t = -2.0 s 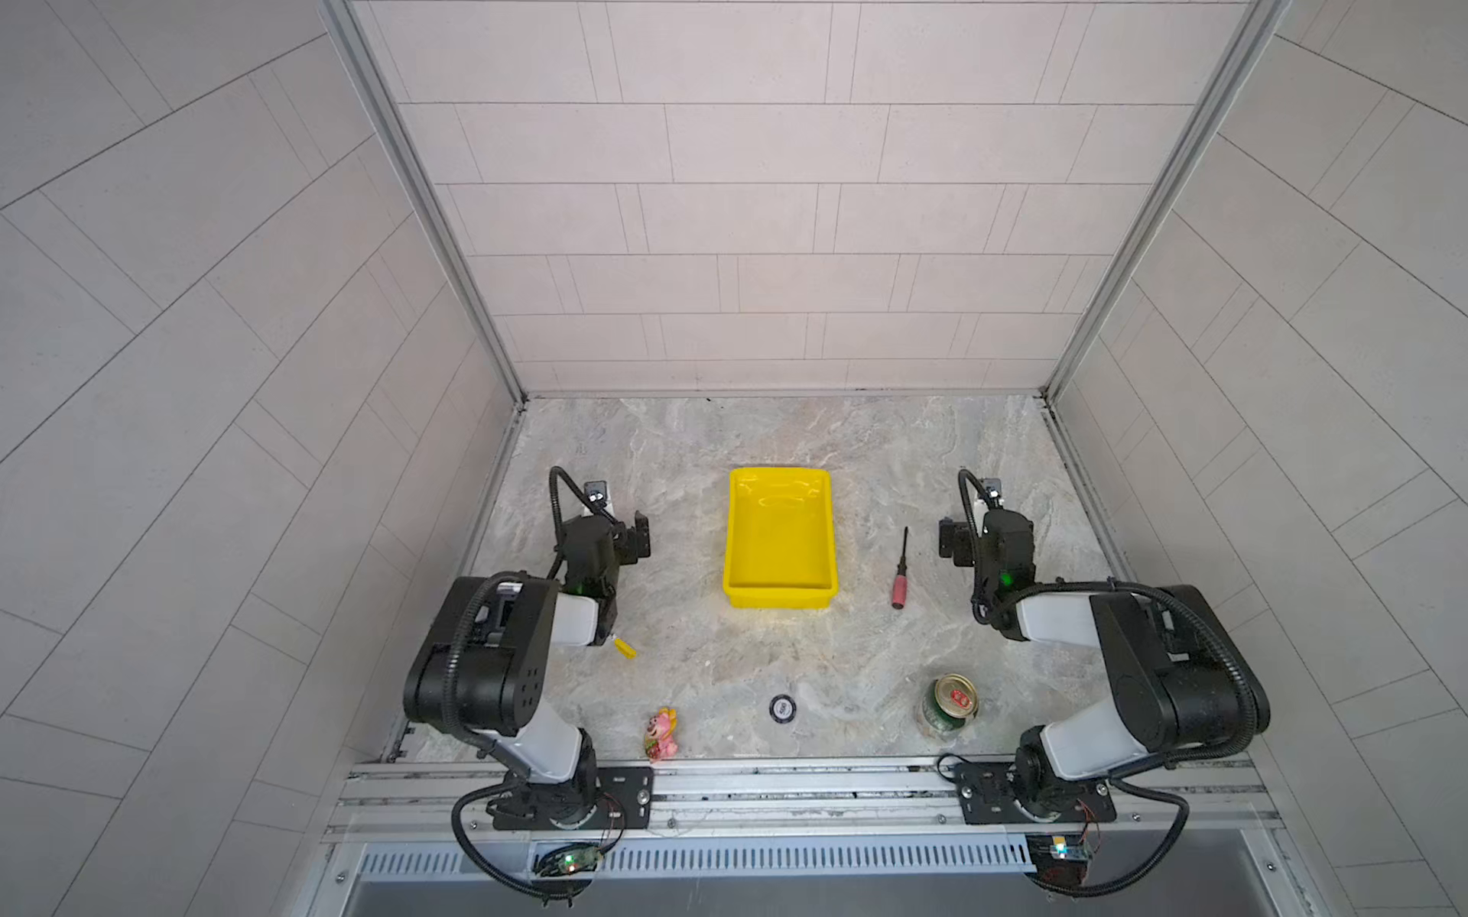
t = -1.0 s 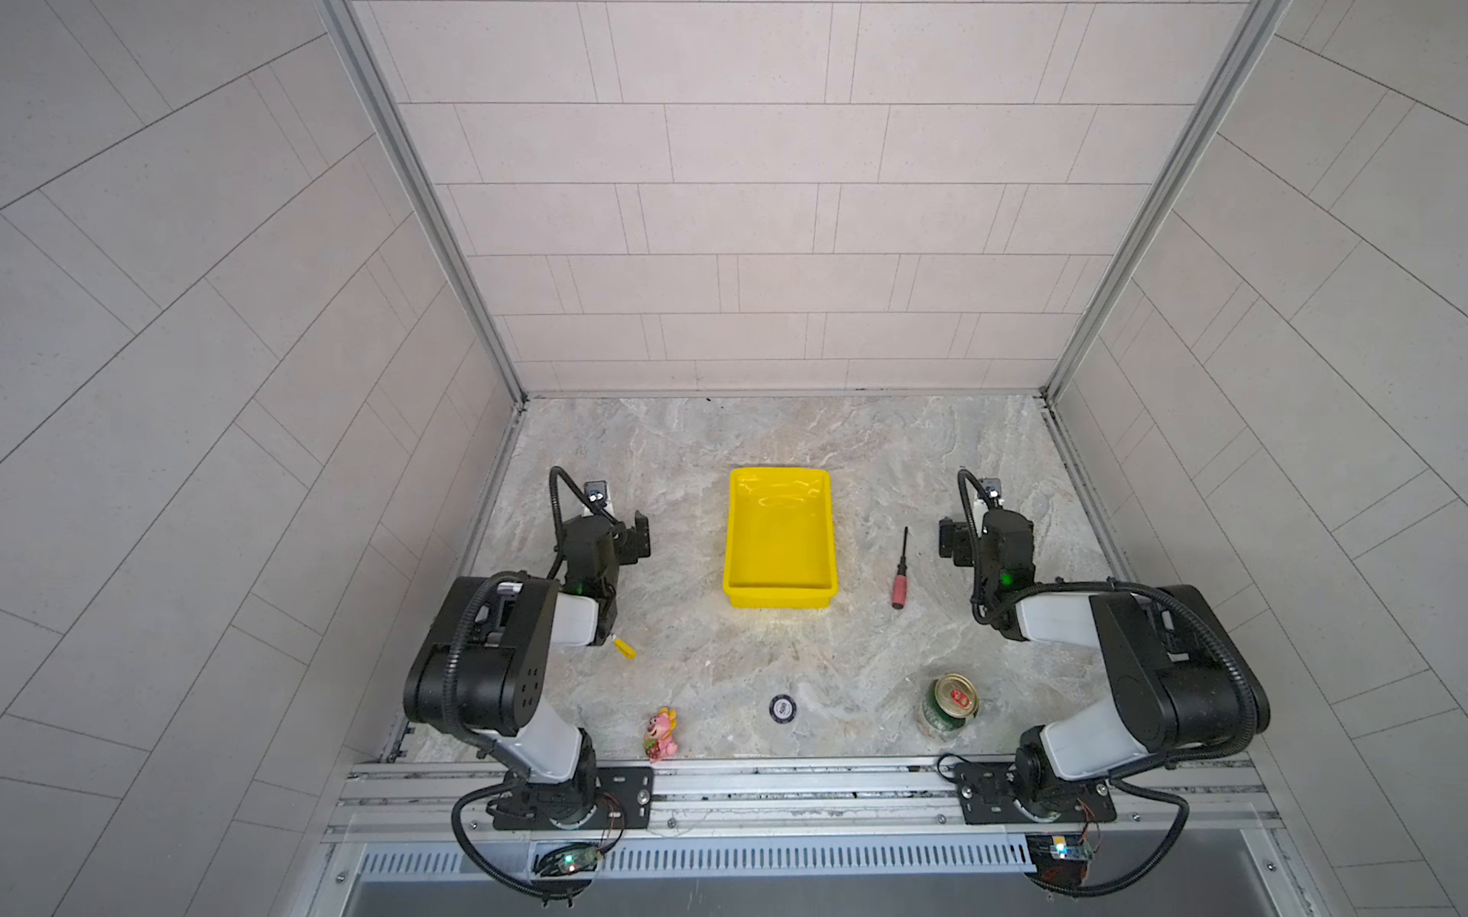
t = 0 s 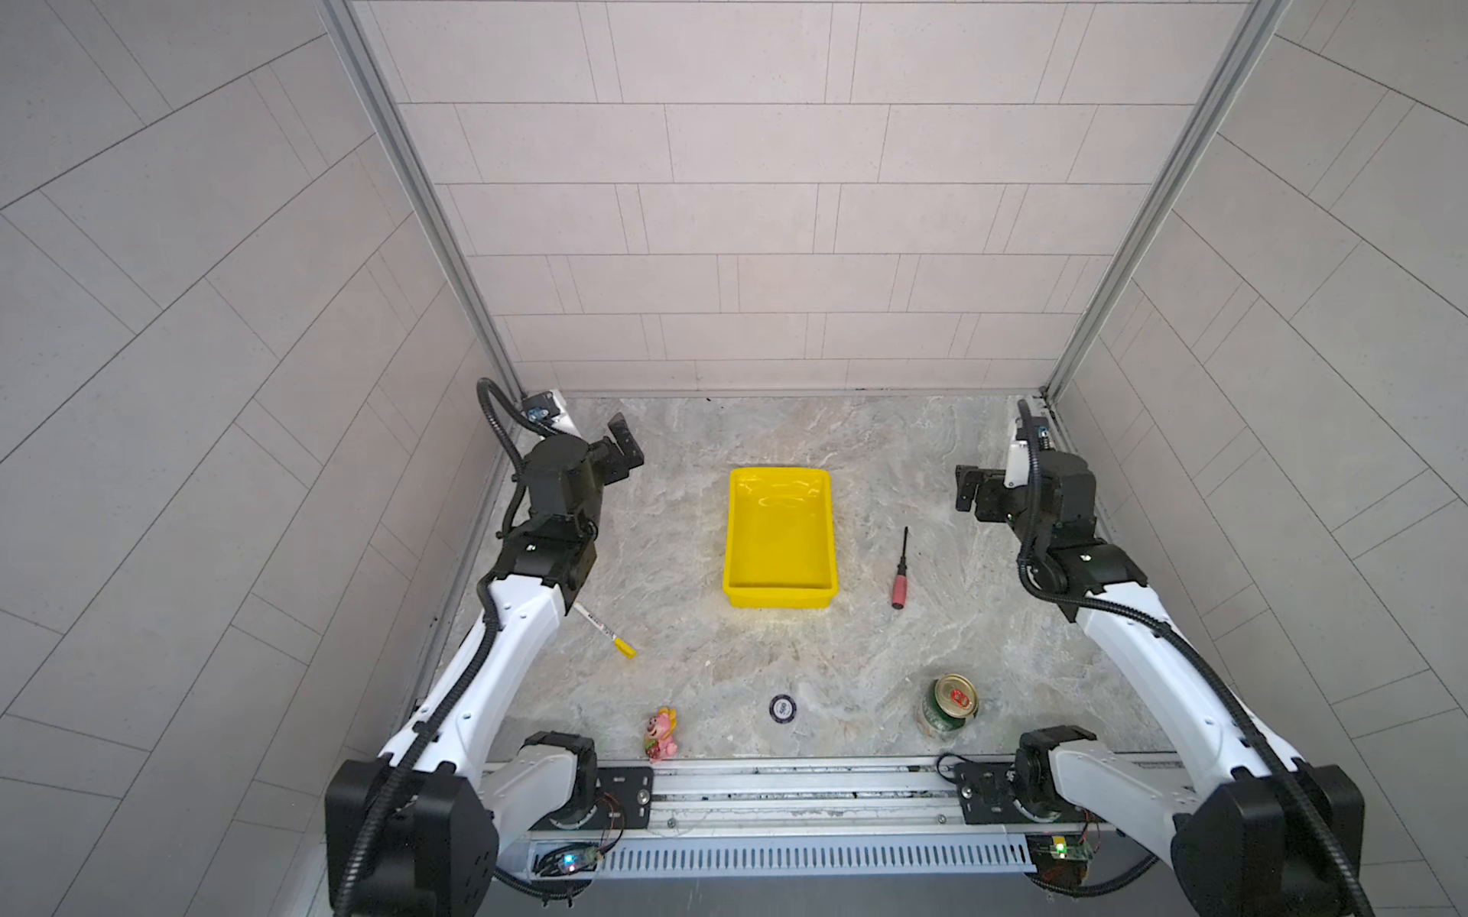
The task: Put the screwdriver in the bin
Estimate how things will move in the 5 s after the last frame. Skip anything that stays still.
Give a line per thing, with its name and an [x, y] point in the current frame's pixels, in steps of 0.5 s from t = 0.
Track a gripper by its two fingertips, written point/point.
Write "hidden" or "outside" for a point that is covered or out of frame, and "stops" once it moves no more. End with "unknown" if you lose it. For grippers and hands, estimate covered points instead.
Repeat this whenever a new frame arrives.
left gripper: [601, 445]/[626, 429] [624, 491]/[649, 486] [612, 580]/[645, 573] [615, 596]/[645, 589] [615, 589]/[642, 582] [641, 515]/[669, 512] [654, 493]/[680, 489] [659, 482]/[686, 479] stops
right gripper: [961, 479]/[989, 486] [929, 509]/[954, 516] [901, 548]/[927, 552] [881, 575]/[908, 578] [892, 589]/[913, 589] [890, 574]/[915, 576] [888, 571]/[914, 572] [890, 580]/[915, 580] stops

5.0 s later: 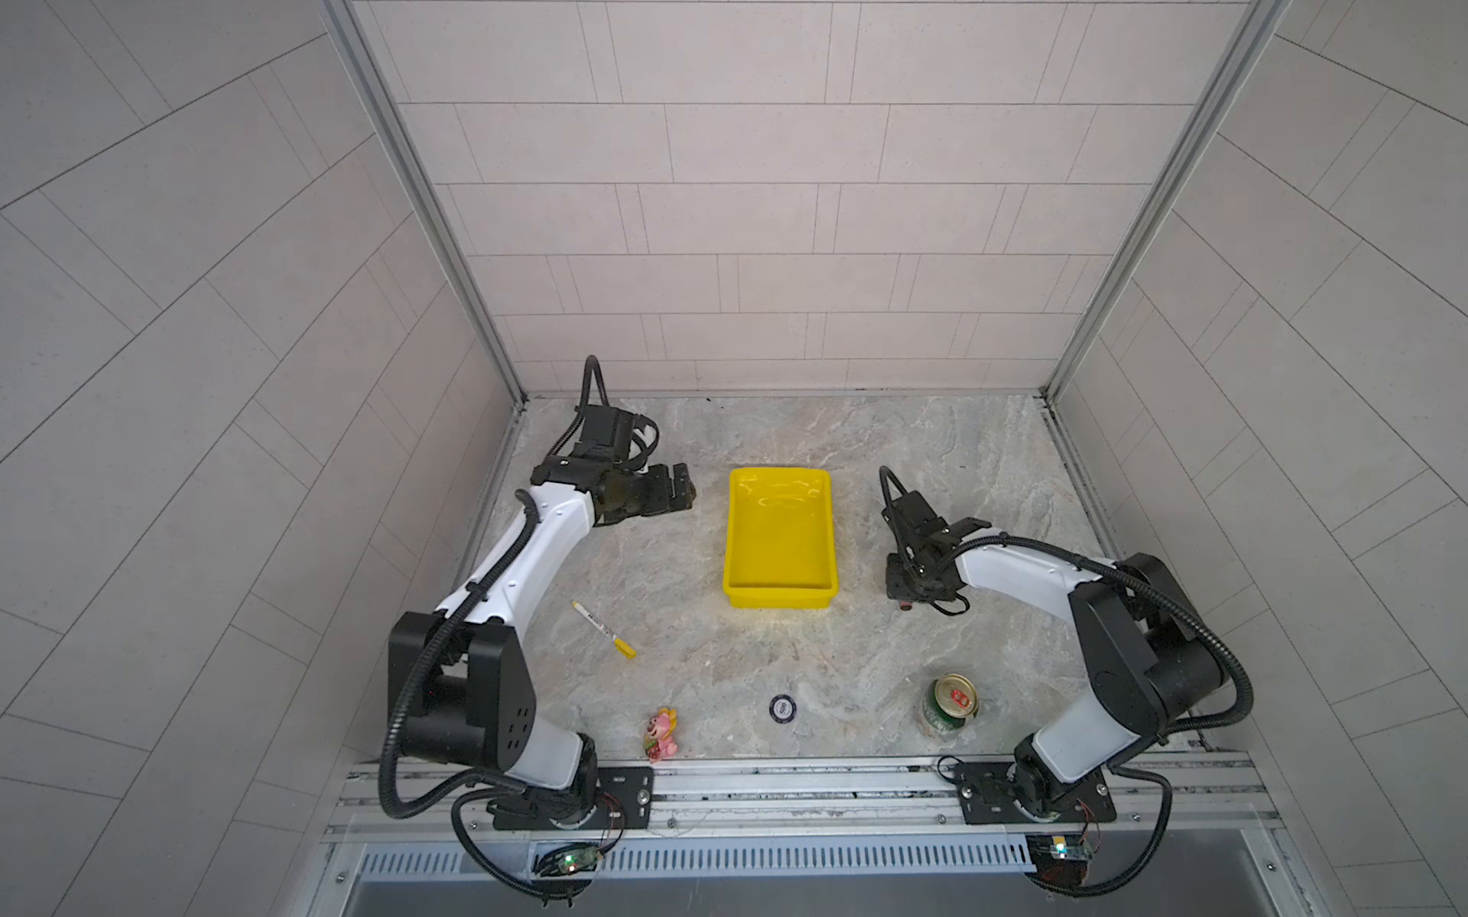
red-handled screwdriver: [906, 573] [915, 564] [927, 550] [885, 511] [833, 500] [807, 507] [782, 502] [794, 514] [788, 532] stops
left gripper: [661, 481]/[686, 479] [661, 481]/[686, 479] [642, 511]/[670, 507] [610, 543]/[638, 536] [628, 516]/[654, 509] [651, 475]/[677, 470] [658, 484]/[684, 481] stops
right gripper: [895, 589]/[913, 589] [908, 585]/[927, 585] [920, 578]/[940, 578] [883, 543]/[904, 541] [833, 532]/[853, 527] [807, 539]/[828, 532] [780, 527]/[801, 520] [791, 536]/[810, 527] [786, 552]/[805, 543] [781, 557]/[804, 546] [778, 546]/[803, 534]

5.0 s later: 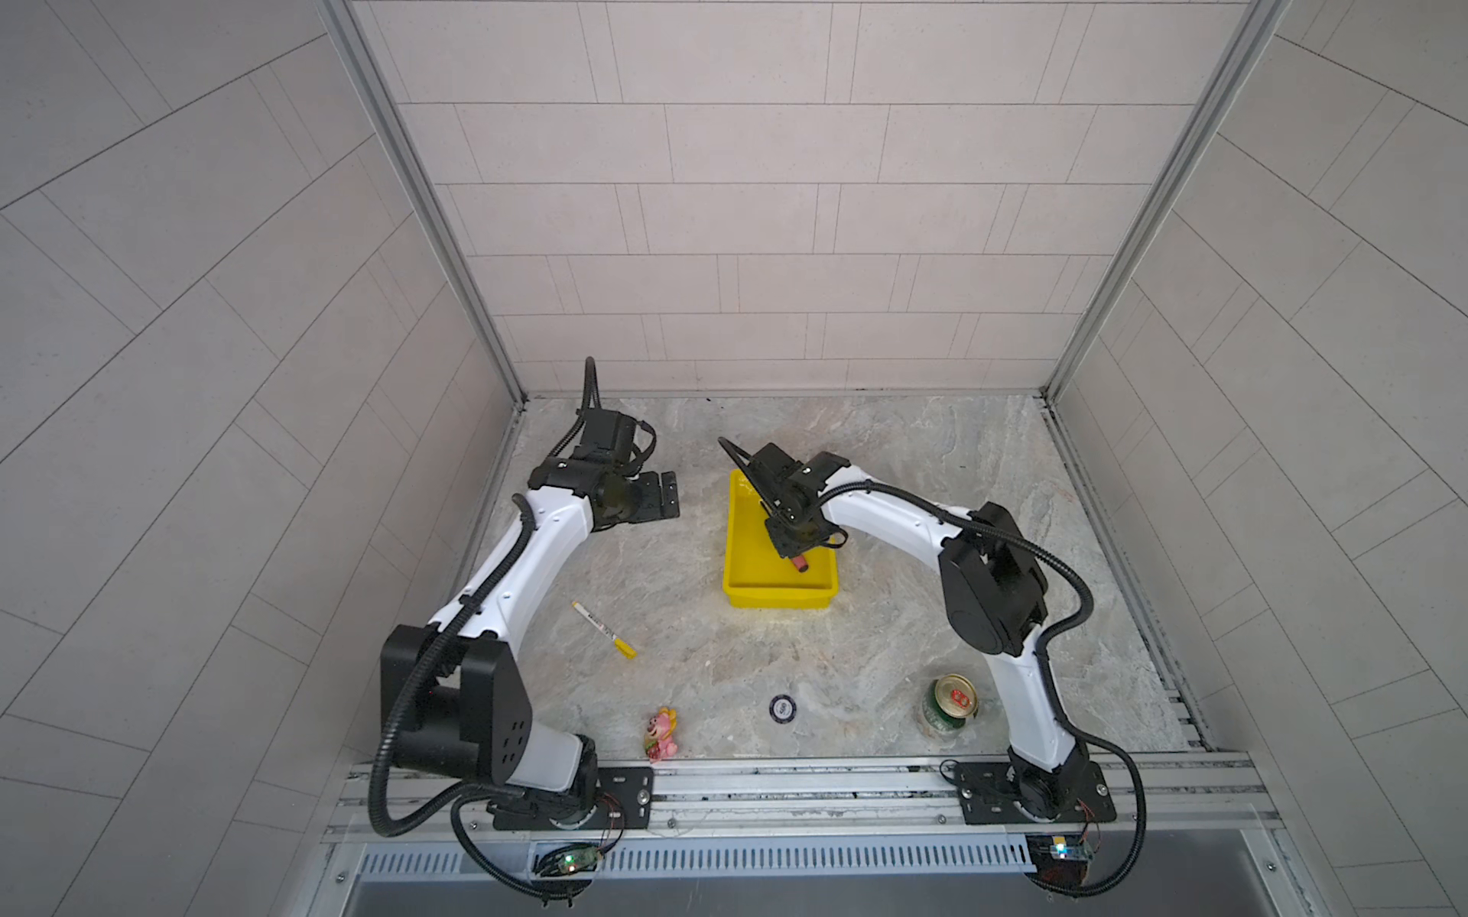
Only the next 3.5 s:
left gripper: [651, 488]/[674, 486] [648, 485]/[671, 483] [628, 491]/[654, 484] [622, 525]/[642, 516] stops
right gripper: [778, 546]/[803, 534] [803, 506]/[827, 498] [878, 488]/[904, 486] [934, 511]/[959, 514] [968, 527]/[991, 532] [961, 534]/[982, 539] [951, 529]/[971, 534] [947, 527]/[968, 532]

